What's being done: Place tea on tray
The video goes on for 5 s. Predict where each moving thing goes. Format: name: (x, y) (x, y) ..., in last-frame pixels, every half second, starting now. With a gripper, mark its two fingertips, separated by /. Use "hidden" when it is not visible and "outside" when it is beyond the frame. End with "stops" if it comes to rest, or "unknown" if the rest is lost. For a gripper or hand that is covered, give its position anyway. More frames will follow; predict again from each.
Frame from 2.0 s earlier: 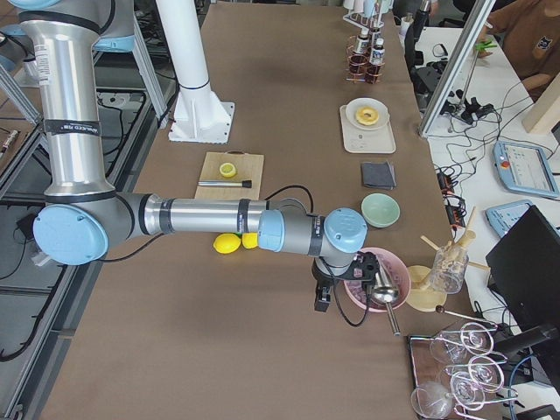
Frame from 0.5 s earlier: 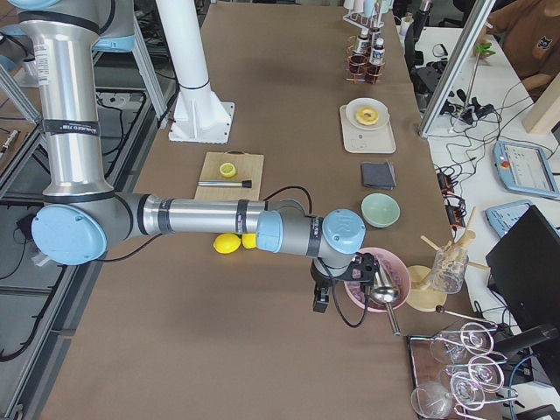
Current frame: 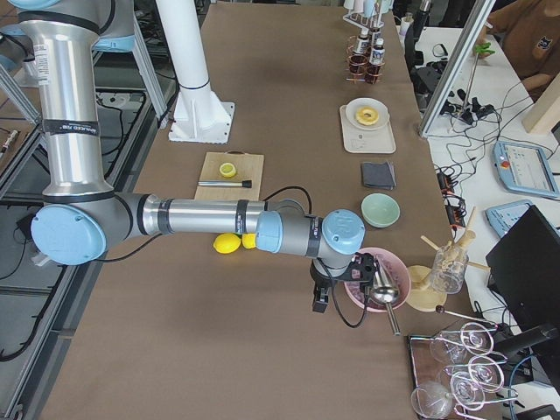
robot's left gripper: outside outside outside outside outside outside outside/(329, 4) (335, 8)/(332, 15) (340, 13)/(340, 21) (349, 27)/(348, 38) (358, 23)/(357, 34)
robot's right gripper: (320, 274)/(316, 305) (320, 272)/(317, 304) (322, 271)/(319, 302) (322, 268)/(319, 300) (322, 268)/(319, 299) (318, 269)/(315, 300) (312, 271)/(308, 302) (306, 275)/(301, 307) (300, 281)/(294, 313) stops

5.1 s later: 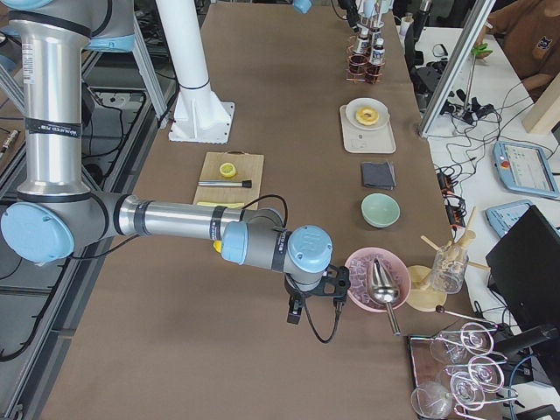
robot's left gripper: (359, 22)/(358, 32) (363, 22)/(363, 32) (368, 28)/(368, 36) (369, 28)/(368, 36) (366, 30)/(366, 37) (364, 31)/(363, 37) (364, 31)/(364, 35) (365, 29)/(364, 35) (365, 30)/(364, 36) (365, 32)/(365, 36) (368, 27)/(368, 30)

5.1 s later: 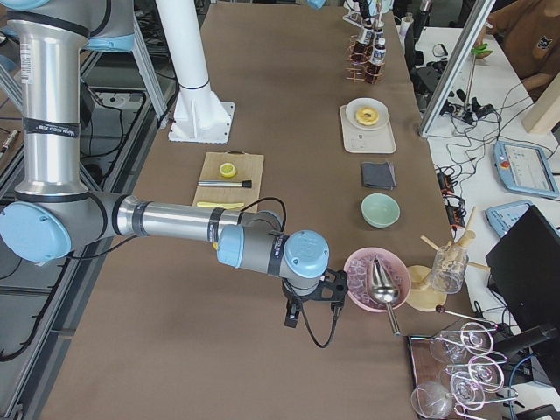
dark tea bottle with white cap: (361, 42) (353, 39) (345, 35) (337, 35) (324, 70) (314, 95) (308, 105) (306, 108) (304, 110) stops
robot's left gripper: (369, 24)/(369, 28) (371, 8)/(371, 11) outside (347, 2)/(347, 5) (331, 43)/(331, 46) (319, 70)/(319, 75) (313, 82)/(313, 87) (307, 87)/(307, 92) (307, 87)/(306, 92) (305, 80)/(303, 93) (314, 62)/(313, 72)

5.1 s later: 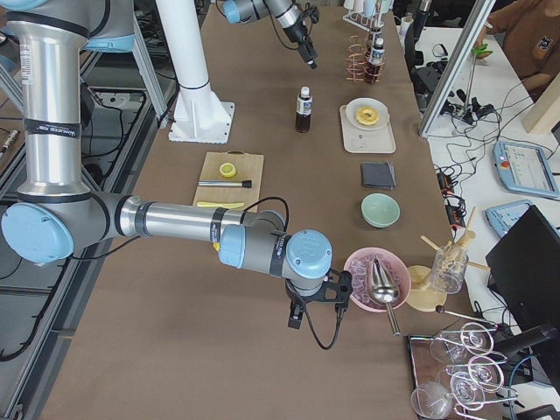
robot's left gripper: (319, 57)/(318, 68) (345, 34)/(346, 43) (354, 5)/(357, 15) outside outside outside outside stops
robot's right gripper: (303, 284)/(296, 317) (315, 265)/(311, 298) (337, 212)/(340, 242) (356, 152)/(360, 178) (355, 99)/(357, 119) (330, 91)/(334, 108) (320, 94)/(324, 111) (317, 86)/(321, 101) (312, 76)/(313, 91) (308, 80)/(309, 94) (308, 85)/(309, 97)

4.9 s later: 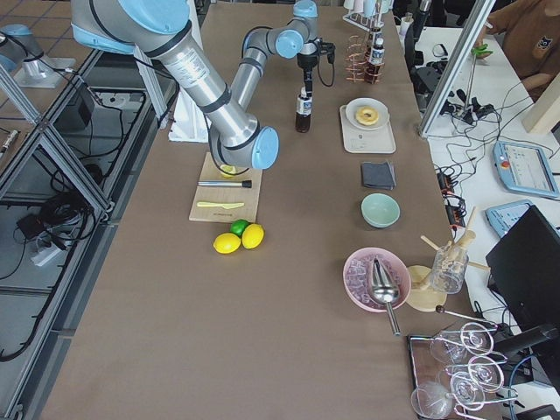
dark tea bottle with white cap: (303, 111) (303, 111) (303, 111) (304, 110) (319, 108) (340, 111) (363, 120) (371, 125) stops
robot's right gripper: (308, 85)/(309, 97) (307, 87)/(307, 96) (306, 88)/(306, 97) (305, 90)/(305, 96) (312, 85)/(312, 91) (342, 88)/(342, 93) (372, 100)/(373, 105) (376, 101)/(377, 106) (376, 105)/(377, 111) (376, 105)/(377, 111) (376, 91)/(378, 106)

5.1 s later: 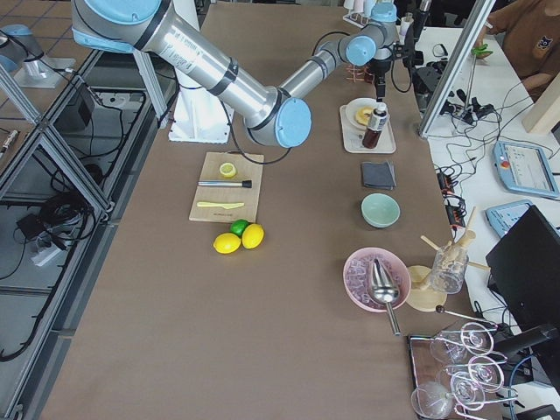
robot's right gripper: (376, 89)/(378, 104) (366, 72)/(367, 88) (341, 108)/(342, 122) (328, 184)/(333, 202) (319, 263)/(324, 293) (311, 285)/(313, 318) stops

